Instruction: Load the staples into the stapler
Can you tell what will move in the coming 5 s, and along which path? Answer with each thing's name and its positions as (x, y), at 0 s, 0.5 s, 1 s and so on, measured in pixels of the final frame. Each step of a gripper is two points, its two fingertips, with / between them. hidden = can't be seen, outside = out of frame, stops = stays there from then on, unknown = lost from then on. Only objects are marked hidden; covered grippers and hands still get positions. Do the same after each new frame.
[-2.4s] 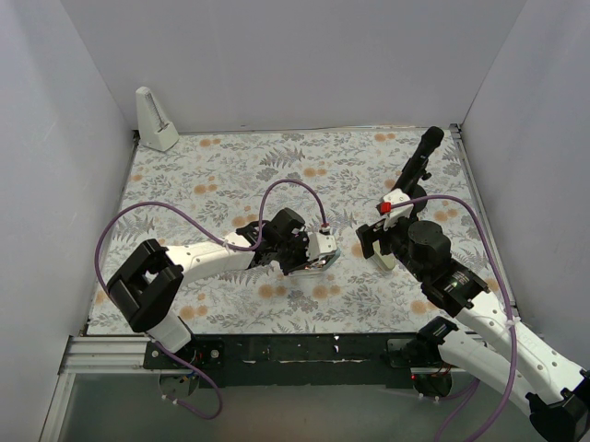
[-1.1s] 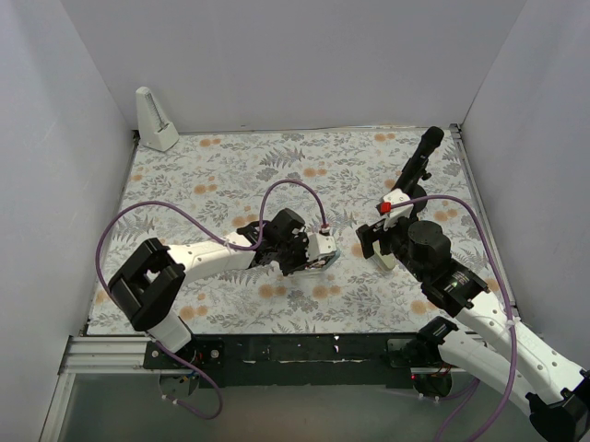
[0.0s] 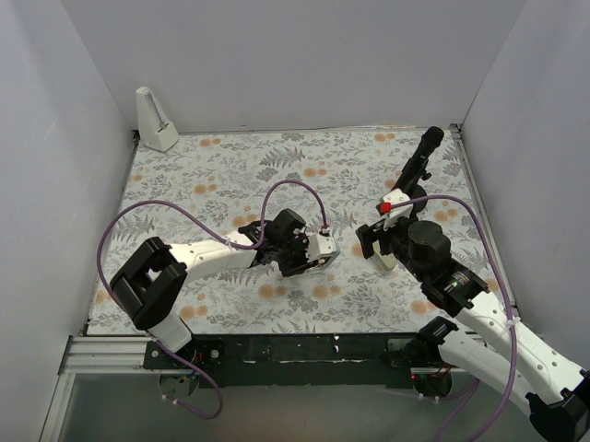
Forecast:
robot's left gripper: (302, 265)/(303, 273) (299, 245)/(309, 270) (268, 245)/(296, 250) (272, 265)/(288, 259) (277, 269)/(291, 262) (278, 270)/(291, 263) (281, 272)/(293, 266) (287, 271)/(295, 267) (291, 272)/(298, 268) (285, 268)/(293, 264) (283, 273)/(294, 269)
robot's right gripper: (357, 230)/(386, 213) (355, 231)/(384, 214) (345, 240)/(371, 223) (336, 248)/(357, 236) (332, 244)/(348, 237) (332, 244)/(343, 239) (332, 247)/(339, 243) (333, 247)/(338, 245) (327, 246)/(331, 243) (324, 248)/(327, 245) (325, 247)/(327, 245)

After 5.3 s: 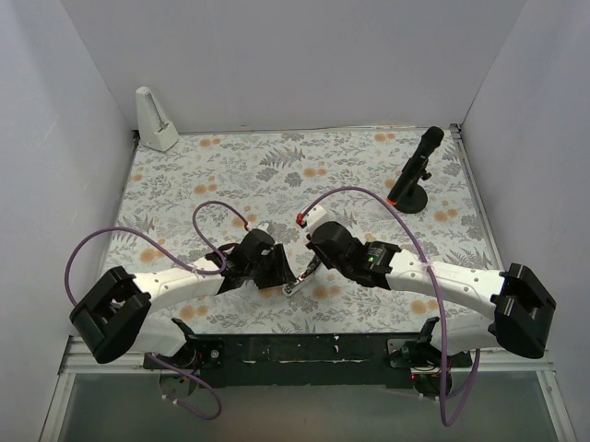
light blue stapler: (306, 274) (306, 274) (306, 274) (307, 273) (310, 270) (315, 267) (319, 263) (316, 264) (313, 265) (309, 267) (308, 268)
robot's left gripper: (282, 282)/(295, 279) (283, 276)/(300, 284) (289, 282)/(297, 287) (296, 283)/(299, 286) (310, 270)/(313, 273) (311, 269)/(314, 272) (312, 268)/(315, 271) (313, 268)/(316, 271) (312, 268)/(316, 271) (311, 268)/(315, 271) (304, 265)/(312, 271)
robot's right gripper: (323, 247)/(324, 245) (322, 248)/(323, 247) (320, 249)/(321, 248) (321, 248)/(323, 247) (328, 238)/(338, 231) (337, 237)/(354, 229) (333, 241)/(341, 237) (330, 246)/(335, 242) (323, 249)/(328, 245) (311, 261)/(315, 257) (309, 264)/(312, 260)

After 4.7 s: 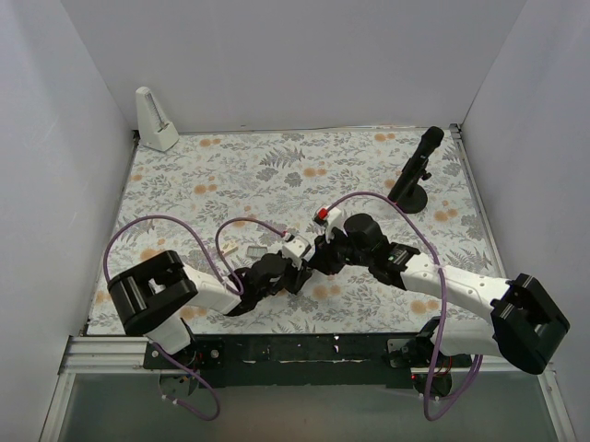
light blue stapler: (308, 268) (307, 268) (307, 269) hidden hidden (307, 269) (307, 269) (309, 268) (328, 261) (341, 260) (349, 259)
robot's left gripper: (307, 269)/(311, 272) (300, 258)/(319, 272) (271, 242)/(300, 249) (203, 220)/(234, 206) (174, 225)/(208, 210) (167, 226)/(201, 210) (162, 228)/(195, 210) (162, 228)/(195, 210) (163, 228)/(196, 211) (159, 229)/(192, 210) (135, 226)/(164, 204)
robot's right gripper: (308, 263)/(311, 260) (312, 266)/(316, 263) (314, 265)/(318, 262) (297, 271)/(300, 266) (294, 278)/(298, 272) (294, 256)/(303, 246) (301, 262)/(308, 235) (302, 276)/(303, 258) (323, 263)/(327, 255) (345, 262)/(361, 251) (363, 213)/(393, 202)

